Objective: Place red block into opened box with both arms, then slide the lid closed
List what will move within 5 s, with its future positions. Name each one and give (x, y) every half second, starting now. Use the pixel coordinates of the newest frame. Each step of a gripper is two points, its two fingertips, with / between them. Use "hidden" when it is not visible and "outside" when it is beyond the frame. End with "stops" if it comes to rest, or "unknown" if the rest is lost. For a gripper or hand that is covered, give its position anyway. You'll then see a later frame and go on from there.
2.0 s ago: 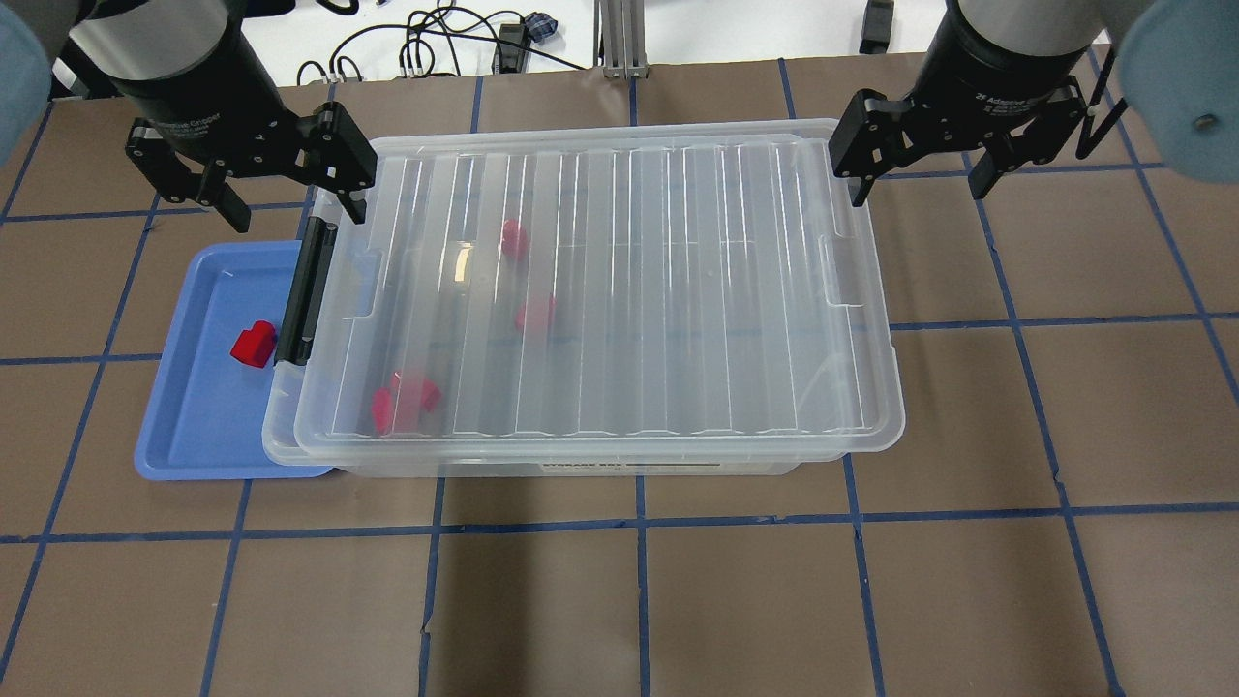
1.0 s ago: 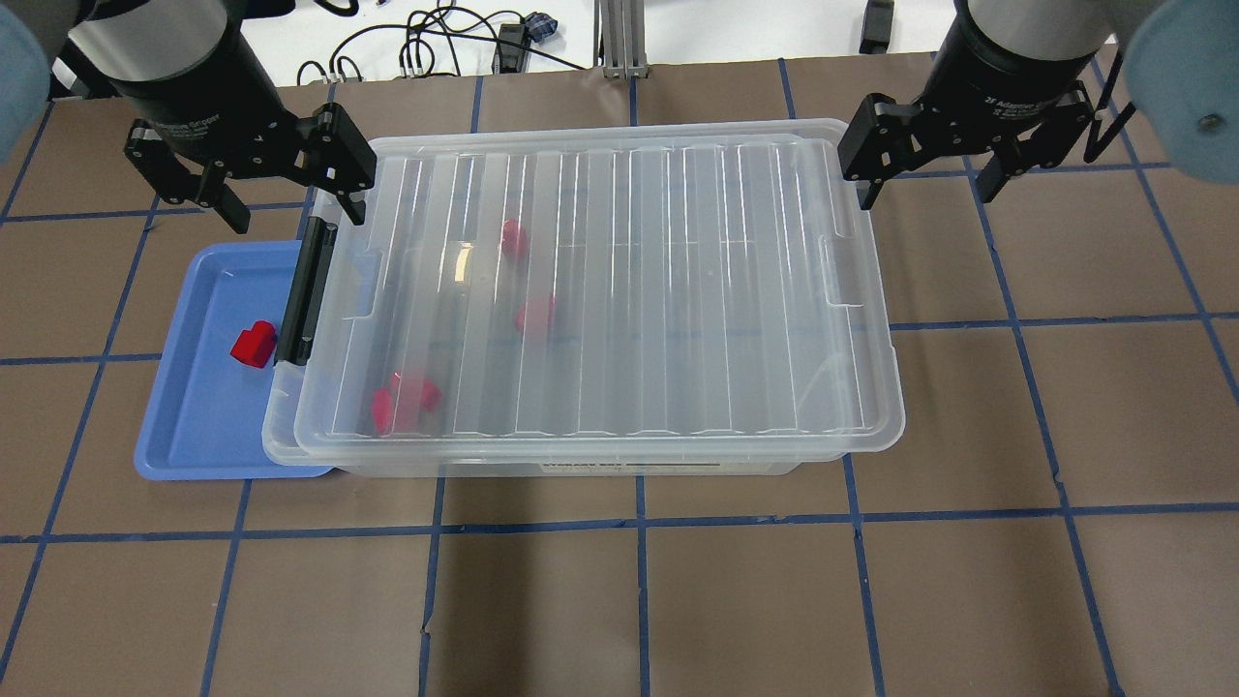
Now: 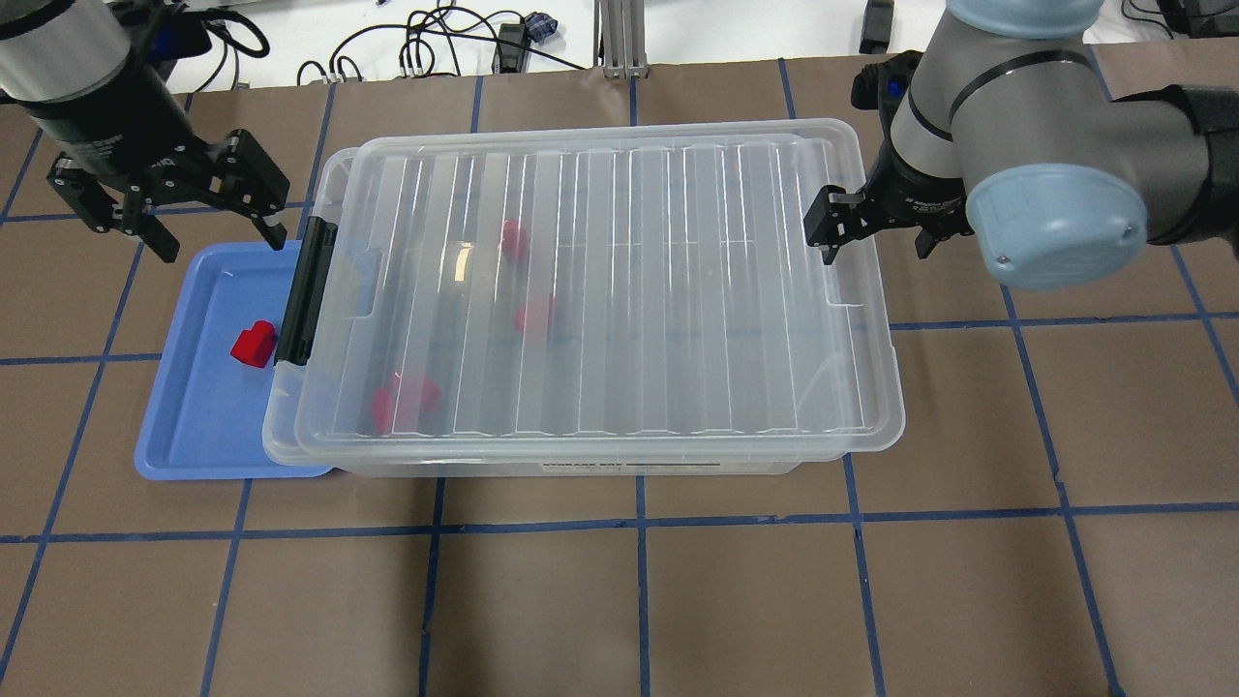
clear plastic lid: (604, 288) (614, 288) (624, 287) (654, 285) (723, 281) (761, 283) (777, 285) stops
red block: (254, 345) (254, 345) (254, 345) (254, 345) (254, 345) (256, 339) (237, 307) (218, 269) (271, 218) (375, 238) (400, 259)
robot's left gripper: (176, 253)/(273, 243) (140, 257)/(213, 262) (161, 286)/(223, 298) (184, 328)/(242, 339) (218, 354)/(271, 365) (239, 360)/(269, 367) (227, 332)/(247, 336) (188, 265)/(211, 267) (249, 231)/(276, 230) (372, 255)/(400, 252) (405, 275)/(431, 272)
robot's right gripper: (831, 253)/(916, 248) (846, 252)/(930, 246) (872, 257)/(957, 245) (923, 254)/(1010, 242) (975, 252)/(1065, 244) (1009, 255)/(1101, 250) (1027, 260)/(1121, 257) (1031, 247)/(1127, 244) (961, 181)/(1064, 173) (892, 176)/(998, 172) (888, 175)/(994, 173)

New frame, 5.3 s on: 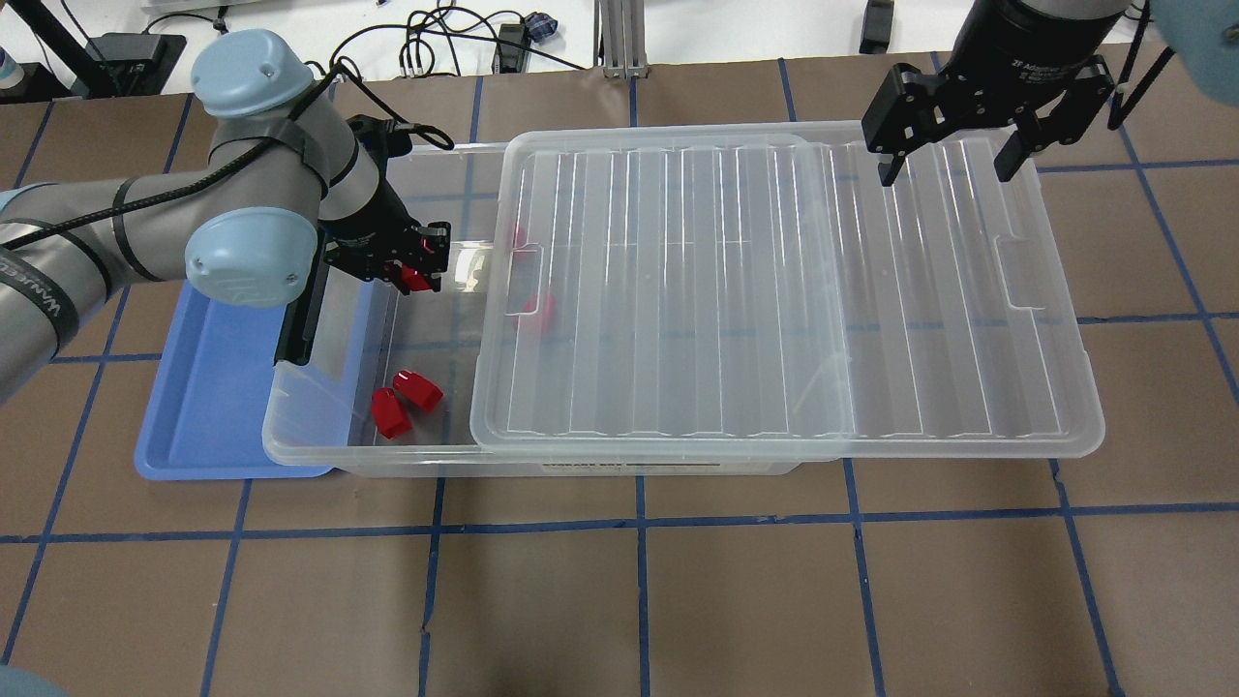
clear plastic lid: (782, 287) (782, 287) (782, 287) (782, 287) (782, 287) (782, 287) (782, 287) (782, 287) (782, 287) (774, 287) (750, 285)
red block: (416, 273) (424, 297) (430, 313) (441, 335) stops
robot's left gripper: (412, 290)/(437, 286) (421, 314)/(445, 311) (425, 329)/(449, 326) (414, 331)/(449, 327) (382, 290)/(453, 283) (342, 243)/(424, 235) (285, 218)/(380, 213) (264, 214)/(362, 214) (245, 210)/(346, 210) stops
robot's right gripper: (889, 175)/(995, 172) (890, 173)/(996, 170) (891, 172)/(997, 170) (890, 172)/(996, 170) (893, 172)/(999, 170) (988, 161)/(1096, 165) (1145, 195)/outside (1158, 275)/outside (1115, 302)/(1203, 300) (1068, 291)/(1154, 288) (1035, 287)/(1122, 284)

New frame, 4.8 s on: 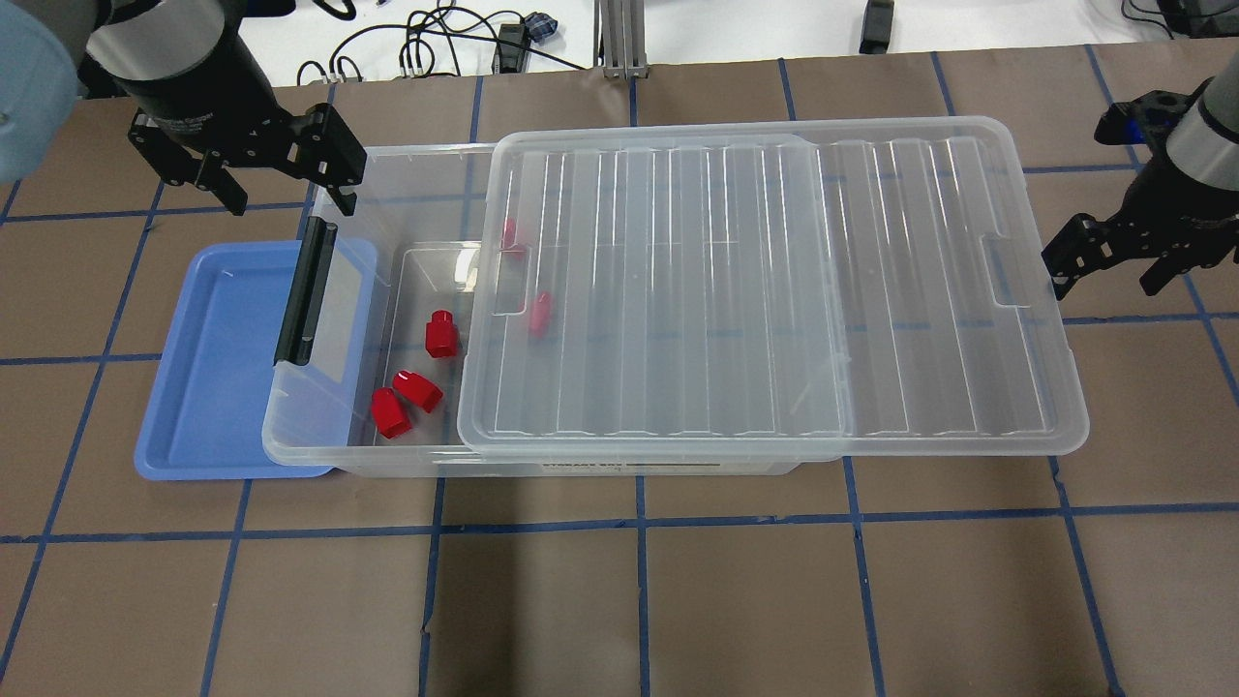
clear plastic lid: (769, 287) (728, 285) (672, 286) (620, 288) (608, 288) stops
robot's right gripper: (1055, 290)/(1141, 287) (1015, 284)/(1101, 282) (958, 281)/(1044, 277) (905, 283)/(989, 274) (896, 280)/(980, 270) (904, 222)/(993, 211) (900, 182)/(1000, 170) (881, 175)/(983, 167) stops

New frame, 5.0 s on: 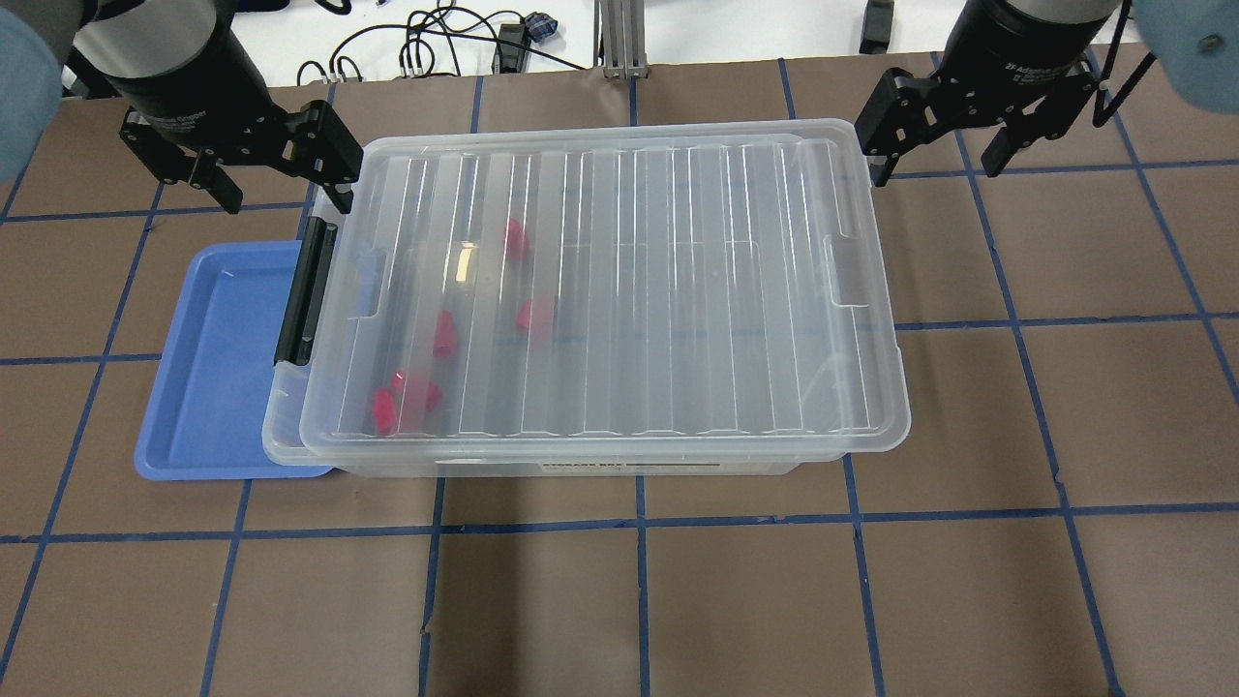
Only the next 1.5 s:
robot's left gripper: (244, 206)/(345, 205) (247, 215)/(349, 213) (268, 214)/(367, 209) (262, 210)/(362, 207)

